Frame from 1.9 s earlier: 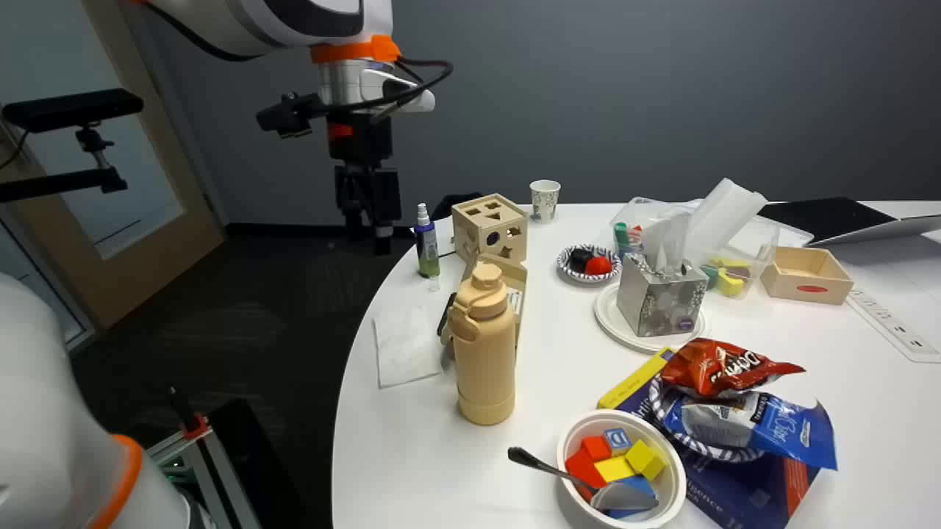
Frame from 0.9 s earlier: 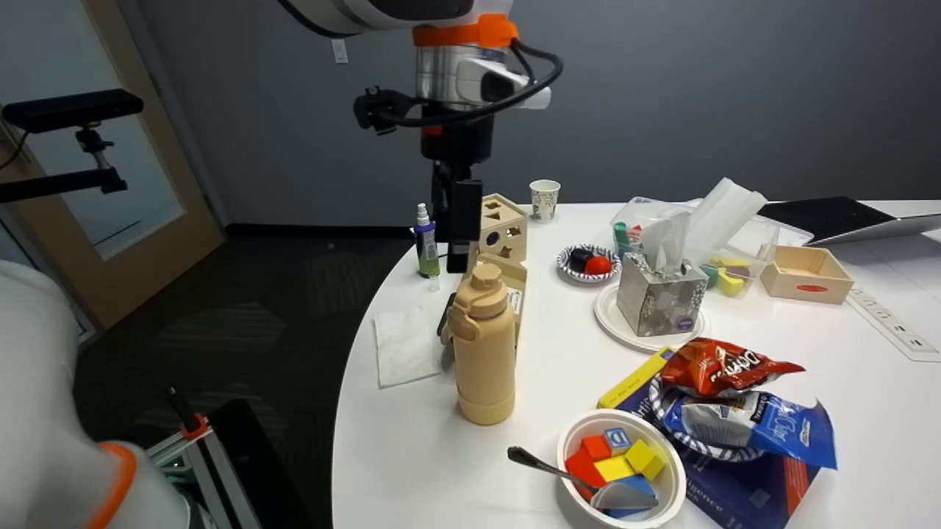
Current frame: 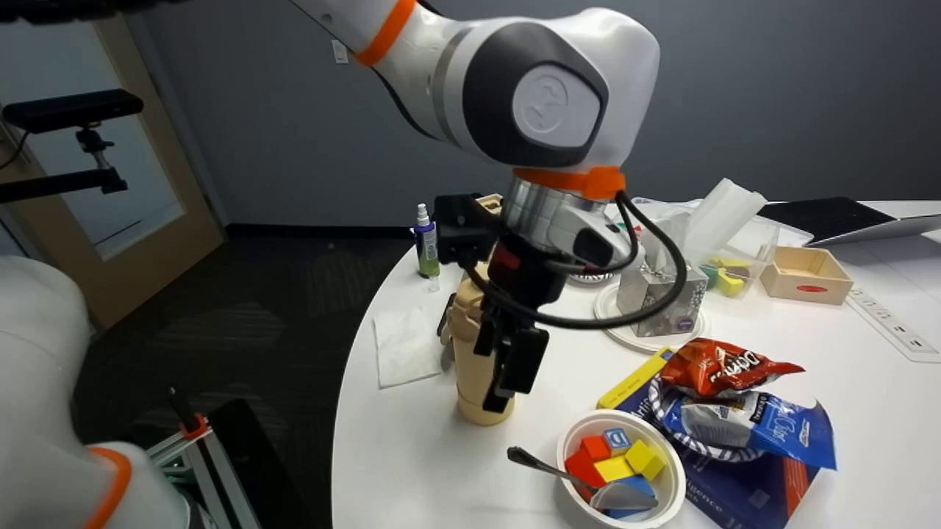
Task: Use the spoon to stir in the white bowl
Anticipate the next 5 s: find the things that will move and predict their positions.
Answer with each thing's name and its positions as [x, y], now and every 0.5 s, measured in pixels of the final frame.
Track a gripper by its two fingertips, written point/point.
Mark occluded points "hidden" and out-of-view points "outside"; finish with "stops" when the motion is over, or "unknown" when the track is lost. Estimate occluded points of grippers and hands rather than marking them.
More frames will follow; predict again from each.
metal spoon: [588, 483] [588, 483] [588, 483] [588, 483] [588, 483] [588, 483] [588, 483] [588, 485] [590, 475] [564, 447] [537, 423]
white bowl: [620, 472] [620, 472] [620, 472] [620, 472] [620, 472] [620, 472] [620, 472] [620, 472] [617, 469] [596, 457] [577, 446]
blue block: [629, 497] [629, 497] [629, 497] [629, 497] [629, 497] [629, 497] [629, 497] [629, 497] [627, 496] [604, 480] [582, 467]
red block: [585, 473] [585, 473] [585, 473] [585, 473] [585, 473] [585, 473] [585, 473] [585, 473] [585, 480] [564, 463] [544, 448]
small red block: [595, 450] [595, 450] [595, 450] [595, 450] [595, 450] [595, 450] [595, 450] [595, 450] [590, 447] [570, 435] [556, 425]
light blue letter block: [617, 441] [617, 441] [617, 441] [617, 441] [617, 441] [617, 441] [617, 441] [617, 441] [613, 439] [595, 427] [582, 420]
yellow block: [644, 460] [644, 460] [644, 460] [644, 460] [644, 460] [644, 460] [644, 460] [644, 460] [641, 457] [619, 447] [602, 441]
yellow block: [615, 470] [615, 470] [615, 470] [615, 470] [615, 470] [615, 470] [615, 470] [615, 470] [610, 468] [591, 454] [575, 444]
gripper: [492, 408]/[481, 357] [524, 476]/[510, 412] [525, 489]/[511, 424] [523, 495]/[509, 430] [529, 496]/[515, 431] [541, 494]/[526, 428] [533, 487]/[525, 450] [526, 474]/[526, 471] [528, 470]/[527, 468] [517, 434]/[517, 432] [483, 413]/[483, 410]

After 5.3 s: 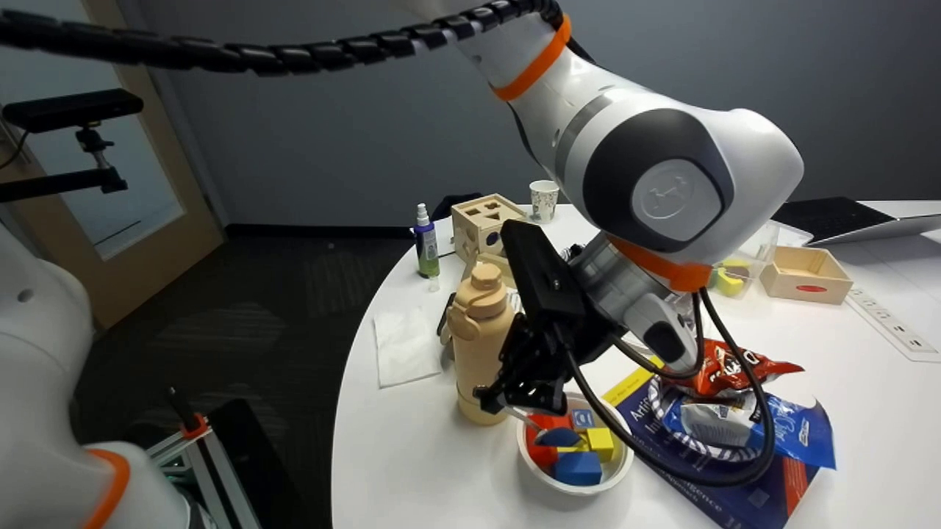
metal spoon: [531, 419] [530, 440] [513, 426] [520, 407] [519, 401] [512, 398] [514, 402] [513, 419] [497, 417] [505, 418] [497, 422]
white bowl: [575, 445] [579, 473] [569, 448] [565, 438] [563, 435] [561, 432] [567, 433] [577, 447] [564, 444] [571, 450] [578, 466]
blue block: [578, 467] [573, 498] [566, 470] [565, 459] [559, 455] [551, 450] [550, 450] [553, 449] [546, 430] [563, 431] [573, 445]
red block: [541, 447] [541, 463] [534, 438] [530, 428] [533, 419] [537, 407] [554, 401] [584, 416] [587, 425] [602, 438] [612, 455]
small red block: [556, 423] [567, 447] [557, 425] [552, 415] [555, 414] [562, 413] [577, 419] [594, 444] [583, 455] [591, 469] [596, 488]
light blue letter block: [582, 422] [593, 451] [581, 426] [576, 414] [578, 416] [581, 420] [592, 434] [593, 467] [565, 470] [565, 478] [568, 493]
yellow block: [600, 444] [605, 480] [593, 451] [588, 438] [585, 440] [581, 444] [581, 453] [572, 467] [547, 461] [550, 464] [556, 475]
yellow block: [573, 444] [579, 474] [569, 447] [561, 437] [559, 436] [557, 433] [562, 433] [570, 442] [562, 442] [571, 450] [579, 466]
gripper: [486, 411]/[486, 409] [475, 418]/[475, 416] [459, 415]/[459, 412] [472, 393]/[472, 391] [470, 402]/[470, 399] [436, 388]/[436, 385] [466, 392]/[466, 390] [463, 407]/[463, 405] [437, 399]/[436, 397] [460, 401]/[459, 399] [443, 400]/[442, 399]

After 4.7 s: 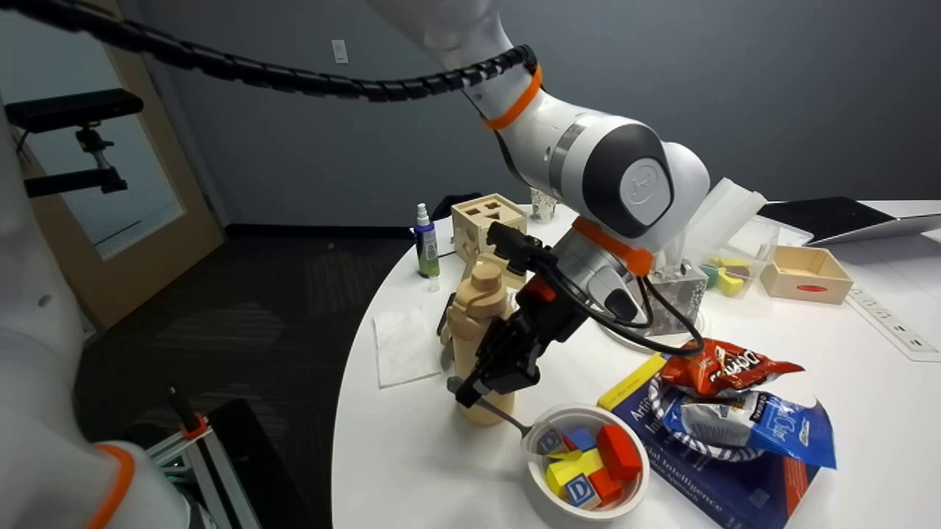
metal spoon: [515, 423] [482, 420] [495, 411] [499, 422] [499, 431] [489, 426] [491, 426] [507, 429] [516, 427] [533, 435] [557, 452]
white bowl: [585, 464] [571, 467] [556, 481] [550, 483] [547, 482] [548, 483] [549, 483] [559, 481] [576, 477] [597, 478] [629, 486]
blue block: [579, 442] [567, 448] [570, 465] [569, 482] [568, 494] [571, 495] [573, 495] [583, 492] [599, 488] [621, 492] [652, 502]
red block: [617, 451] [608, 458] [575, 492] [548, 504] [529, 509] [529, 506] [530, 505] [541, 502] [557, 497] [579, 501] [613, 513]
small red block: [606, 483] [588, 492] [545, 501] [529, 493] [520, 484] [518, 482] [519, 478] [529, 472] [543, 469] [563, 473] [592, 481]
light blue letter block: [579, 492] [559, 494] [526, 478] [532, 483] [541, 485] [539, 469] [538, 462] [548, 465] [568, 464] [589, 467] [620, 476]
yellow block: [563, 476] [549, 475] [539, 467] [541, 464] [545, 463] [549, 463] [552, 462] [562, 458] [578, 455] [600, 458] [631, 467]
yellow block: [585, 463] [574, 468] [555, 482] [548, 490] [544, 494] [546, 489] [548, 489] [558, 489] [574, 484] [595, 488] [625, 499]
gripper: [462, 405]/[462, 403] [429, 397]/[428, 396] [444, 393]/[443, 391] [465, 399]/[464, 397] [441, 404]/[440, 403] [428, 398]/[427, 397] [445, 403]/[444, 401] [458, 407]/[457, 406] [466, 406]/[465, 405] [471, 418]/[471, 417] [502, 440]/[502, 439]

